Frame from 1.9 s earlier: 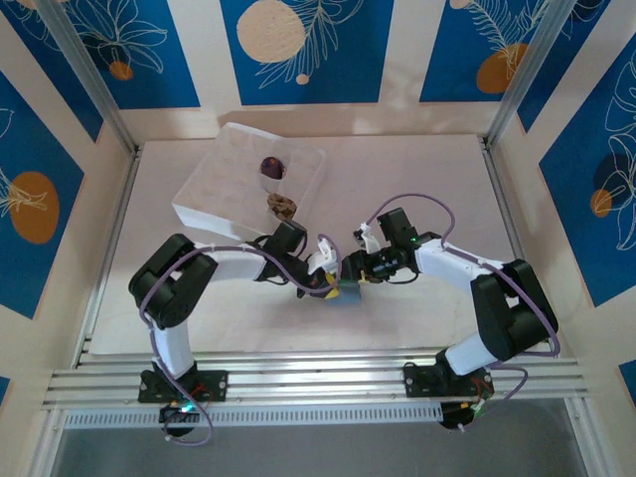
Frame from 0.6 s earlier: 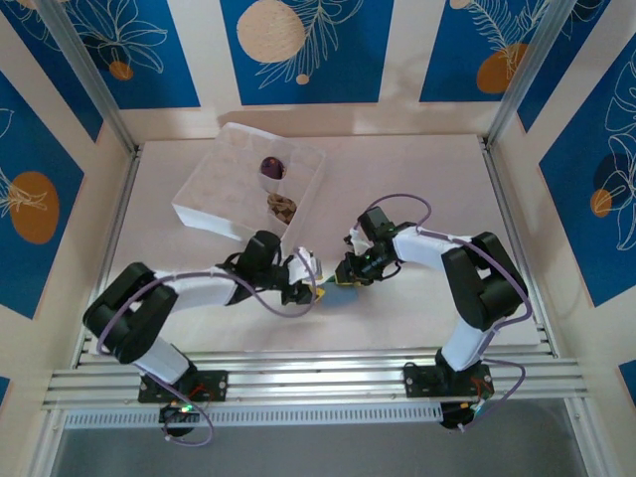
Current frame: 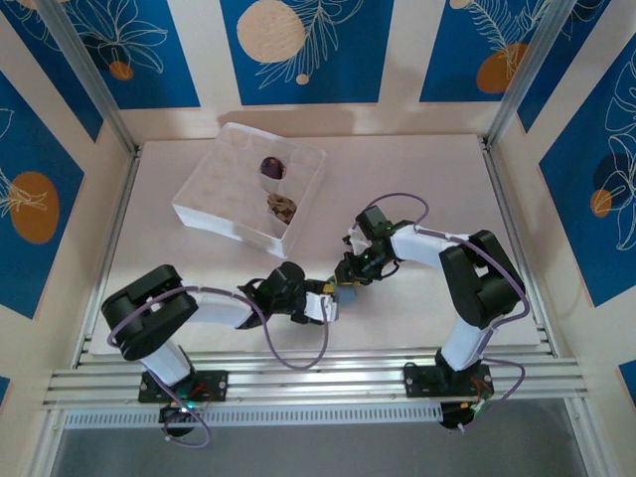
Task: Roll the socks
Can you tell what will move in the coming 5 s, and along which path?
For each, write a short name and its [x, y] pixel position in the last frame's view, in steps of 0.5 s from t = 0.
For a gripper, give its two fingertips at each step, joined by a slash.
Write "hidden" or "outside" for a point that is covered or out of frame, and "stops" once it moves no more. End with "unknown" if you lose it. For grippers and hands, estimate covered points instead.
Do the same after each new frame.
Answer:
blue and green socks: [342, 291] [346, 289] [343, 288] [342, 287] hidden hidden hidden hidden [335, 270] [333, 255] [328, 251]
robot's left gripper: [331, 292]/[329, 311] [334, 292]/[334, 295] [332, 287]/[332, 291] [330, 287]/[330, 290] [330, 288]/[331, 290] [329, 287]/[330, 288] [328, 287]/[329, 288] [321, 280]/[322, 282] [299, 231]/[303, 240] [303, 227]/[309, 246] [317, 240]/[320, 266]
robot's right gripper: [338, 283]/[345, 284] [343, 277]/[358, 277] [361, 263]/[378, 252] [358, 297]/[370, 274] [346, 306]/[343, 282] [345, 302]/[340, 280] [342, 295]/[336, 278] [335, 289]/[334, 287] [343, 278]/[344, 275] [338, 251]/[339, 250] [332, 253]/[333, 252]

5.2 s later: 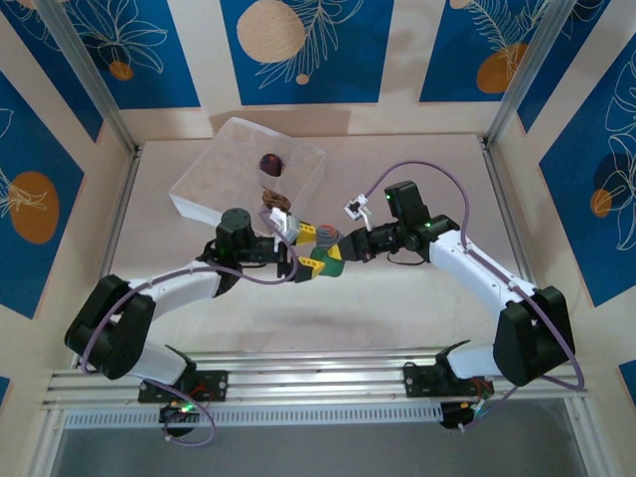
blue and green socks: [327, 251] [326, 252] [325, 253] [310, 243] [262, 223] [237, 233] [249, 231] [279, 230] [311, 232] stops
white compartment organizer box: [249, 183] [249, 183] [249, 183] [249, 183] [249, 183] [246, 182] [277, 213] [290, 225] [295, 232] stops
purple rolled socks: [271, 165] [271, 165] [271, 165] [271, 165] [271, 165] [269, 164] [287, 189] [296, 199] [300, 204] stops
brown rolled socks: [276, 203] [276, 203] [276, 203] [276, 203] [276, 204] [274, 205] [316, 225] [332, 233] [339, 236] stops
robot's left gripper: [322, 239]/[324, 265] [329, 246]/[329, 260] [327, 252]/[328, 265] [324, 253]/[324, 257] [257, 219]/[261, 221] [229, 235]/[234, 237] [244, 235]/[248, 237] [294, 231]/[298, 234] [308, 233]/[311, 236] stops
robot's right gripper: [331, 253]/[332, 252] [327, 256]/[328, 255] [327, 254]/[328, 254] [325, 253]/[332, 249] [317, 207]/[333, 208] [278, 214]/[293, 212] [332, 231]/[344, 230] [354, 245]/[361, 244] stops

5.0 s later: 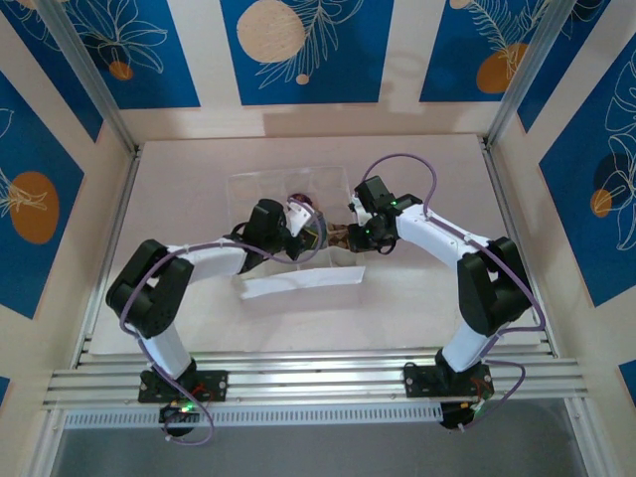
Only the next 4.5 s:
robot's left gripper: [312, 233]/[315, 236] [304, 231]/[316, 245] [295, 218]/[312, 237] [252, 191]/[277, 209] [168, 231]/[207, 231] [176, 249]/[212, 251] [192, 230]/[227, 235] [193, 224]/[226, 228] stops
robot's right gripper: [354, 246]/[359, 245] [355, 246]/[360, 245] [350, 246]/[363, 244] [357, 220]/[378, 216] [423, 230]/[450, 236] [419, 242]/[451, 246] [412, 239]/[445, 242] [403, 230]/[436, 227] [398, 223]/[428, 221] [401, 220]/[432, 218]

